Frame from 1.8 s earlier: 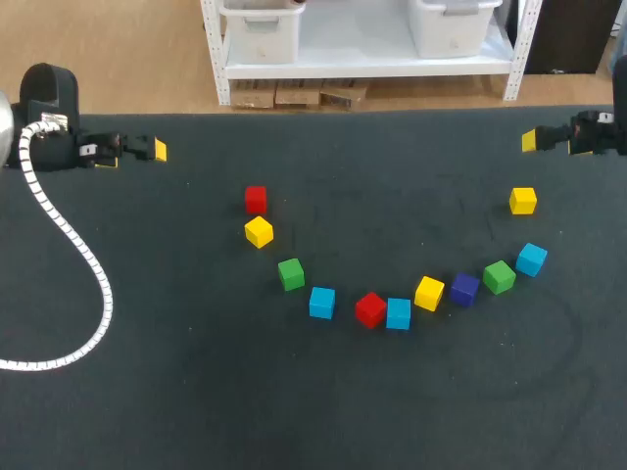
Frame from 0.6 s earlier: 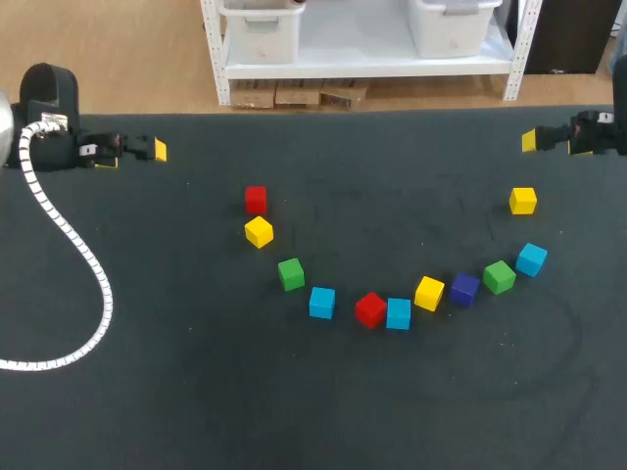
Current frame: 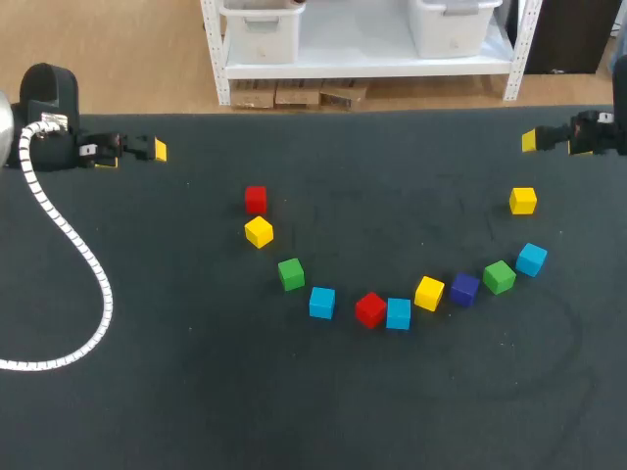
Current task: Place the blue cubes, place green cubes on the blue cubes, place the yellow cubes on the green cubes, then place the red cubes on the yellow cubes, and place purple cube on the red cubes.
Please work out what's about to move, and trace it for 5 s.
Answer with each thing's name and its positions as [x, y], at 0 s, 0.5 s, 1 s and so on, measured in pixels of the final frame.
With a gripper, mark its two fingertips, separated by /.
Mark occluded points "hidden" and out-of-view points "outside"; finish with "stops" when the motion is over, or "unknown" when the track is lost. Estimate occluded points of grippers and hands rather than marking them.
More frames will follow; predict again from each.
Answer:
blue cube: [531, 259] [531, 259] [531, 259] [531, 259] [531, 258] [531, 255] [504, 222] [446, 223] [421, 224] [406, 223] [403, 223]
robot's right gripper: [527, 146]/[571, 149] [520, 159]/[564, 161] [517, 216]/[561, 203] [533, 255]/[568, 226] [531, 270]/[549, 236] [529, 265]/[537, 246] [509, 236]/[510, 223] [445, 233]/[442, 219] [419, 222]/[415, 209] [406, 231]/[403, 220] [404, 233]/[400, 216]

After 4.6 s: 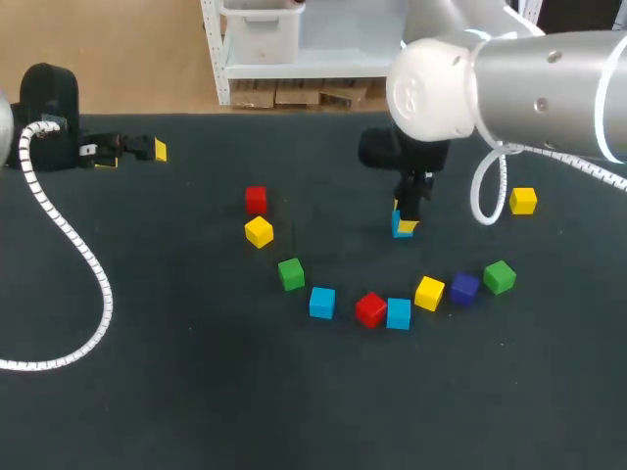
blue cube: [399, 313] [399, 313] [399, 313] [399, 313] [399, 313] [397, 305] [391, 268] [376, 239] [374, 227] [376, 224] [378, 220]
robot's right gripper: [404, 231]/[401, 219] [403, 234]/[399, 213] [402, 219]/[403, 187] [406, 289]/[402, 252] [407, 328]/[402, 282] [402, 319]/[400, 289] [397, 271]/[395, 253] [380, 247]/[377, 231] [378, 233]/[378, 218] [380, 229]/[380, 215] [382, 227]/[381, 213]

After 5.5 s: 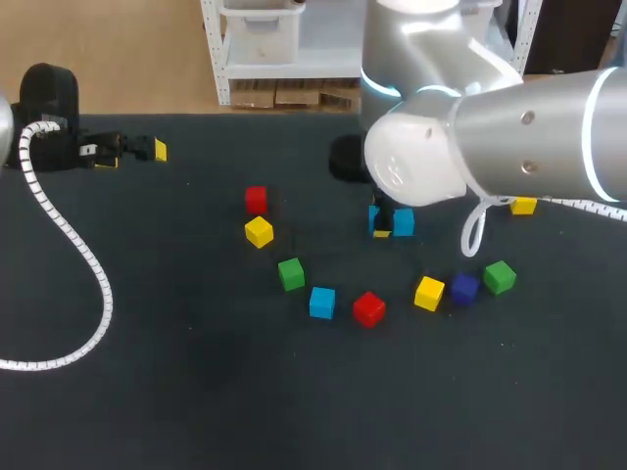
robot's left gripper: [114, 161]/[160, 155] [114, 161]/[160, 155] [114, 161]/[160, 155] [114, 161]/[160, 155] [114, 161]/[160, 155] [114, 161]/[160, 155] [114, 161]/[160, 155] [131, 158]/[177, 168] [182, 182]/[222, 219] [242, 197]/[260, 250] [256, 195]/[268, 246]
robot's right gripper: [381, 234]/[380, 211] [379, 213]/[381, 173] [406, 187]/[419, 146] [447, 156]/[477, 120] [483, 135]/[523, 112] [500, 139]/[542, 117] stops

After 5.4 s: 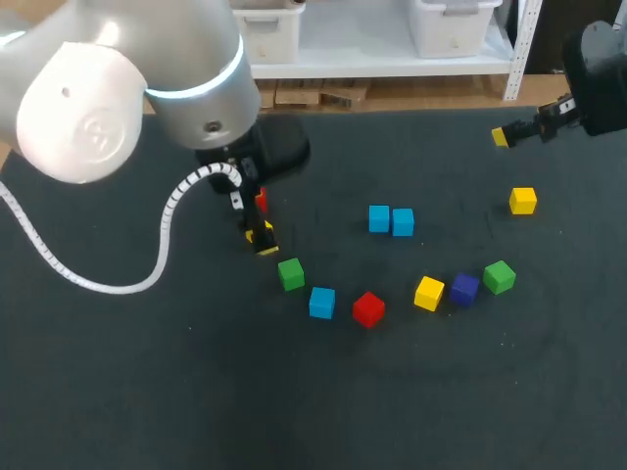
blue cube: [322, 303] [322, 303] [322, 303] [322, 303] [322, 303] [320, 289] [320, 262] [338, 227] [349, 218] stops
robot's left gripper: [255, 197]/[268, 248] [308, 232]/[303, 280] [322, 256]/[320, 297] [316, 267]/[315, 314] [322, 285]/[319, 312] [321, 283]/[320, 299] [316, 248]/[316, 263] [328, 219]/[328, 233] [342, 210]/[343, 223] stops

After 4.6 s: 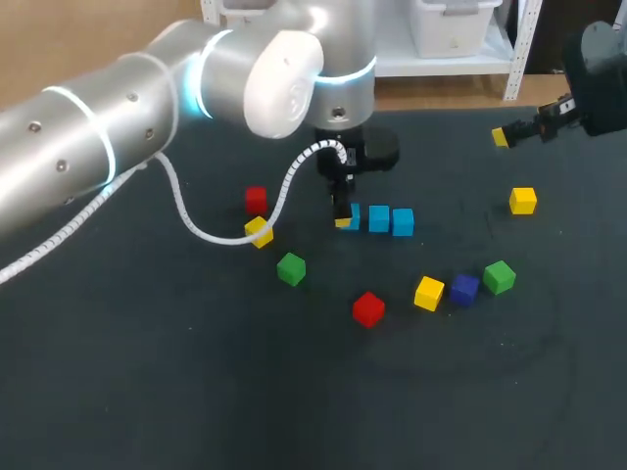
robot's left gripper: [341, 210]/[342, 223] [344, 209]/[345, 222] [347, 210]/[348, 223] [348, 212]/[348, 224] [346, 210]/[347, 223] [346, 209]/[346, 222] [346, 209]/[347, 223] [348, 202]/[350, 239] [349, 211]/[349, 225] stops

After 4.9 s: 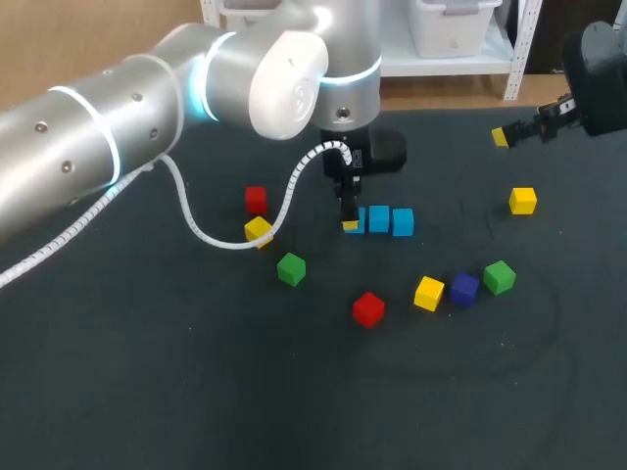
robot's left gripper: [350, 213]/[350, 225] [348, 201]/[351, 237] [349, 211]/[350, 225] [350, 209]/[352, 228] [350, 205]/[352, 229] [352, 207]/[352, 230] [349, 215]/[350, 228] [350, 215]/[351, 228] [350, 216]/[351, 230] [348, 206]/[352, 239] [337, 185]/[342, 225]

